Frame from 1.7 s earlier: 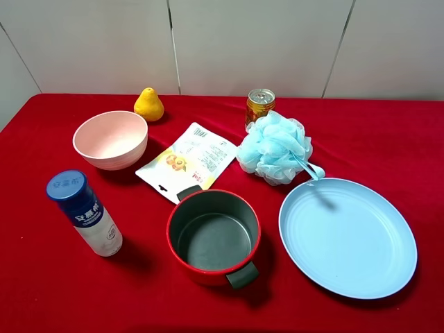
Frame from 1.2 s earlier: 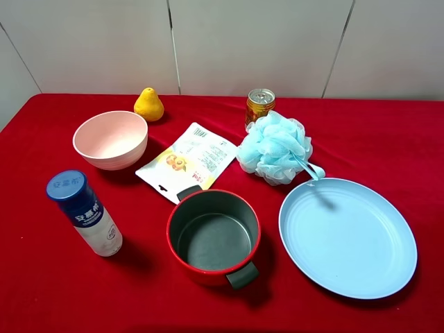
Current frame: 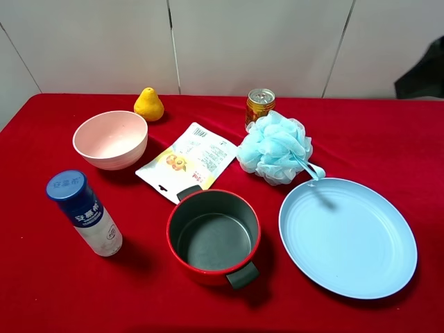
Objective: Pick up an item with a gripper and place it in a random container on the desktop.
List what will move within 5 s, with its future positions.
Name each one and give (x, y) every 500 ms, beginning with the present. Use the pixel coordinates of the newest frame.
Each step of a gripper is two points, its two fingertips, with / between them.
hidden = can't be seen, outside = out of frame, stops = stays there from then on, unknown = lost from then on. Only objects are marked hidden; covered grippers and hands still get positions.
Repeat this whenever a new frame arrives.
light blue bath loofah: (275, 148) (275, 148) (275, 148) (275, 149) (274, 151) (273, 153) (273, 153) (273, 153) (273, 150) (278, 140) (285, 134)
black robot gripper: (397, 96)/(427, 95) (356, 104)/(384, 101) (315, 113)/(340, 106) (280, 124)/(303, 115) (267, 145)/(288, 136) (258, 162)/(277, 153) (263, 164)/(279, 156) (264, 164)/(279, 157) (266, 160)/(281, 152) (272, 150)/(288, 141) (279, 142)/(296, 133)

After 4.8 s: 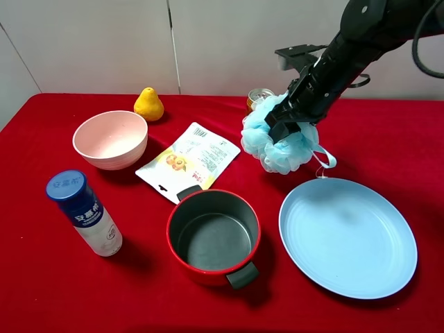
light blue bath loofah: (281, 134) (289, 134) (274, 142) (248, 163) (222, 194) (214, 214) (220, 219) (216, 225) stops
black robot gripper: (275, 143)/(292, 135) (284, 141)/(302, 131) (268, 149)/(287, 139) (240, 171)/(259, 159) (215, 199)/(233, 186) (208, 216)/(226, 205) (216, 223)/(231, 214) (209, 232)/(242, 205) (203, 227)/(241, 196) (235, 190)/(272, 168) (273, 147)/(310, 137)

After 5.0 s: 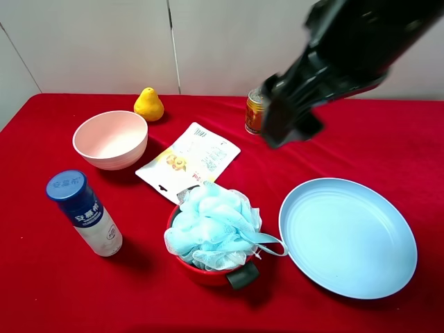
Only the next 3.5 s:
black robot gripper: (273, 147)/(310, 137) (357, 118)/(399, 105) (413, 163)/(443, 156) outside outside outside outside outside

